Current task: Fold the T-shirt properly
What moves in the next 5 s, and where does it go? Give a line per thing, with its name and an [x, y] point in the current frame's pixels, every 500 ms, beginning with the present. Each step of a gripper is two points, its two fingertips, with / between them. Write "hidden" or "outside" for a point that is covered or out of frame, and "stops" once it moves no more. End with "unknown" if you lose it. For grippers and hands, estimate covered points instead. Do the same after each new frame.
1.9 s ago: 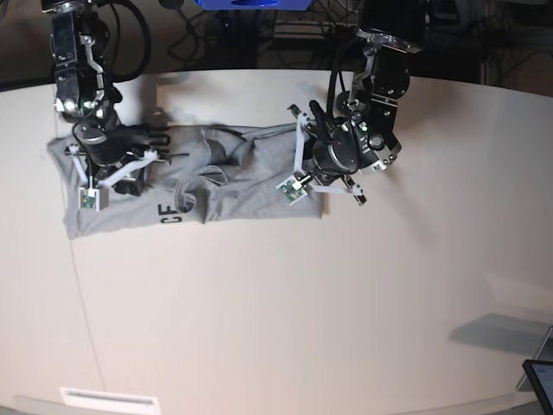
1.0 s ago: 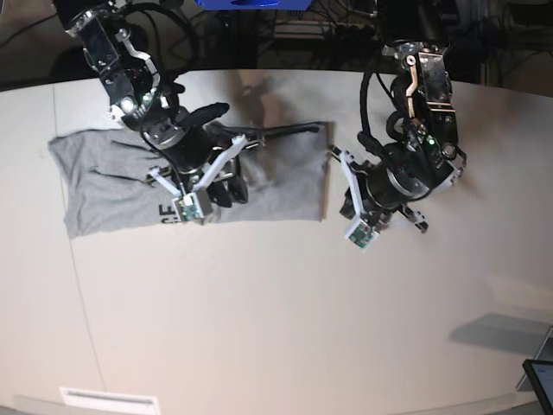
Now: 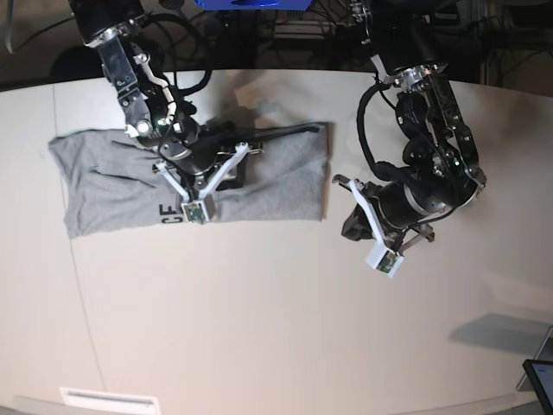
robot's left gripper: [345, 225]/[345, 225] [353, 216]/[352, 216] [420, 214]/[420, 214] [430, 191]/[430, 191] [387, 183]/[387, 183] [312, 174]/[311, 174] [317, 151]/[316, 150] [340, 156]/[340, 156] [378, 179]/[378, 179] [347, 165]/[346, 164] [303, 172]/[303, 172]
robot's right gripper: [239, 184]/[227, 185] [224, 168]/[212, 170] [222, 165]/[211, 166] [225, 180]/[213, 182] [220, 185]/[208, 186] [217, 214]/[204, 215] [185, 220]/[174, 220] [180, 212]/[169, 211] [182, 231]/[169, 231] [187, 211]/[175, 211] [185, 203]/[173, 203]

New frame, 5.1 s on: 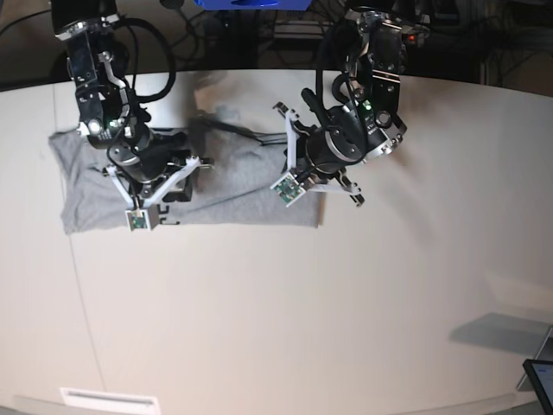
robot's left gripper: [290, 168]/[290, 168] [296, 150]/[296, 150] [295, 131]/[295, 130] [261, 141]/[261, 140] [312, 163]/[311, 163] [299, 142]/[298, 142] [314, 167]/[314, 167] [300, 174]/[300, 173] [327, 167]/[326, 166] [372, 189]/[371, 189] [382, 152]/[381, 152]
robot's right gripper: [186, 198]/[174, 198] [185, 200]/[173, 200] [185, 200]/[173, 200] [187, 200]/[175, 200] [187, 195]/[175, 195] [187, 196]/[175, 195] [187, 196]/[175, 196] [90, 224]/[80, 219] [33, 202]/[25, 195] [19, 174]/outside [42, 165]/[5, 161]

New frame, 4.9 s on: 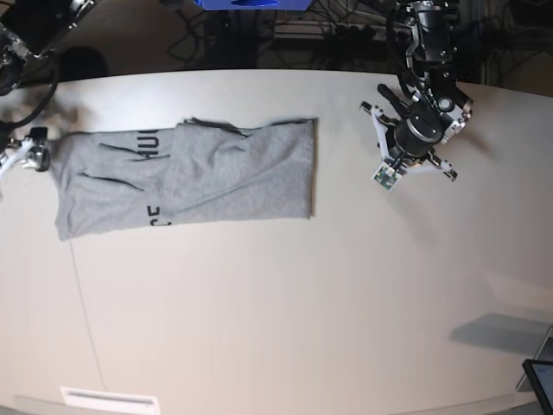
robot's left gripper: [388, 160]/[387, 160] [365, 146]/[365, 146] [362, 147]/[362, 146] [357, 154]/[357, 154] [353, 159]/[353, 159] [351, 160]/[351, 160] [351, 160]/[351, 160] [352, 161]/[352, 161] [352, 160]/[351, 160] [347, 161]/[347, 161] [342, 163]/[342, 163]
robot's right gripper: [43, 166]/[4, 164] [29, 179]/outside [24, 236]/outside [49, 213]/[5, 225] [8, 191]/outside [78, 303]/[37, 311] [74, 333]/[40, 310] [52, 247]/[48, 220] [24, 208]/[16, 179] [61, 206]/[51, 178] [84, 208]/[74, 183]

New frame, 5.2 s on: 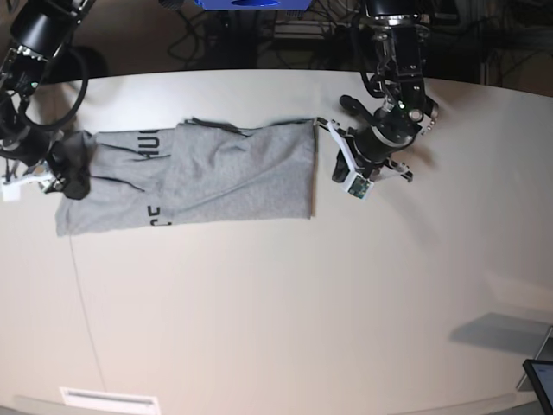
grey T-shirt with black lettering: [187, 175] [188, 174] [183, 174] [178, 177] [173, 179] [162, 174] [161, 168] [167, 168] stops
robot's left gripper: [333, 166]/[333, 166] [302, 161]/[302, 161] [298, 161]/[298, 161] [293, 169]/[293, 169] [274, 164]/[274, 164] [255, 158]/[255, 158] [237, 155]/[236, 155] stops
robot's right gripper: [82, 194]/[76, 179] [82, 182]/[81, 180] [76, 188]/[75, 186] [88, 197]/[87, 195] [100, 202]/[98, 201] [105, 200]/[103, 198] [114, 192]/[112, 191] [147, 181]/[146, 179] [150, 176]/[149, 175] [152, 171]/[150, 169] [170, 176]/[165, 167]

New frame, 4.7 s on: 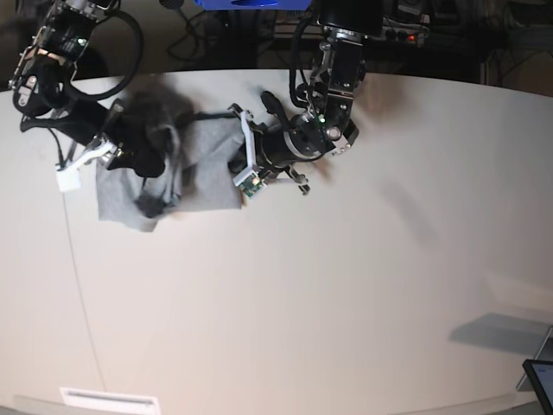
robot's left gripper: [237, 158]/[237, 158] [242, 158]/[242, 158] [324, 143]/[324, 143] [301, 153]/[301, 153] [295, 157]/[294, 157] [290, 158]/[290, 158] [291, 150]/[290, 150] [275, 125]/[275, 125] [280, 146]/[280, 145] [257, 169]/[257, 169] [250, 178]/[249, 178]
robot's right gripper: [157, 172]/[151, 163] [126, 187]/[121, 178] [170, 181]/[167, 179] [162, 156]/[150, 152] [176, 146]/[160, 142] [201, 142]/[185, 139] [229, 212]/[213, 205] [108, 250]/[94, 240] [117, 210]/[102, 202] [129, 200]/[121, 195] [157, 181]/[152, 178]

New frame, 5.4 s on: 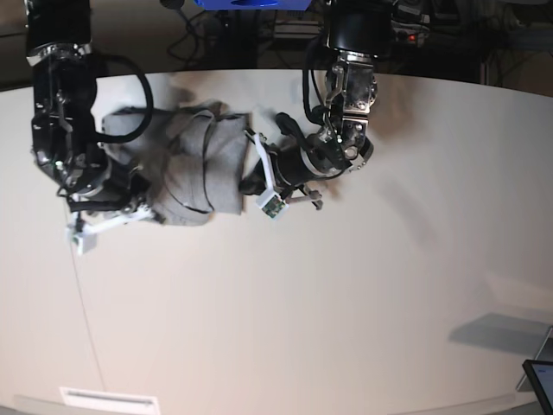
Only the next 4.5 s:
robot's left gripper: [250, 177]/[250, 177] [250, 177]/[250, 177] [250, 177]/[250, 177] [250, 177]/[249, 177] [250, 177]/[250, 177] [289, 175]/[289, 175] [296, 172]/[296, 172] [309, 157]/[309, 157] [322, 158]/[322, 158] [247, 212]/[245, 210]
robot's right gripper: [146, 210]/[145, 210] [92, 211]/[92, 211] [100, 209]/[100, 209] [127, 197]/[127, 197] [122, 205]/[122, 205] [184, 182]/[184, 182] [239, 133]/[221, 134] [243, 149]/[225, 151] [194, 226]/[176, 223] [40, 210]/[27, 201]

